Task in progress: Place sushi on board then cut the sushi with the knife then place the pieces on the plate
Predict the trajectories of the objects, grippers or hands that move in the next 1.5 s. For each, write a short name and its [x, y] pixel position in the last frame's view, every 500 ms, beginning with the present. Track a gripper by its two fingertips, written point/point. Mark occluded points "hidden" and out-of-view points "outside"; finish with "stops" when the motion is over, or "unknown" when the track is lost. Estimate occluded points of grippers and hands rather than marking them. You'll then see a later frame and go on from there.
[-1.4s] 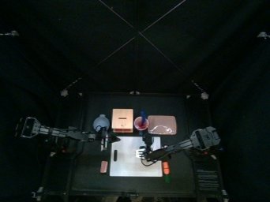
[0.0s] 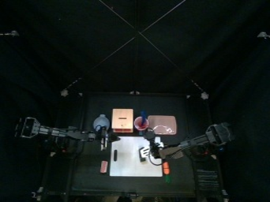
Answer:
robot's right gripper: [140, 149]/[149, 146] [148, 133]/[154, 126] [148, 126]/[151, 118] [145, 127]/[146, 118]

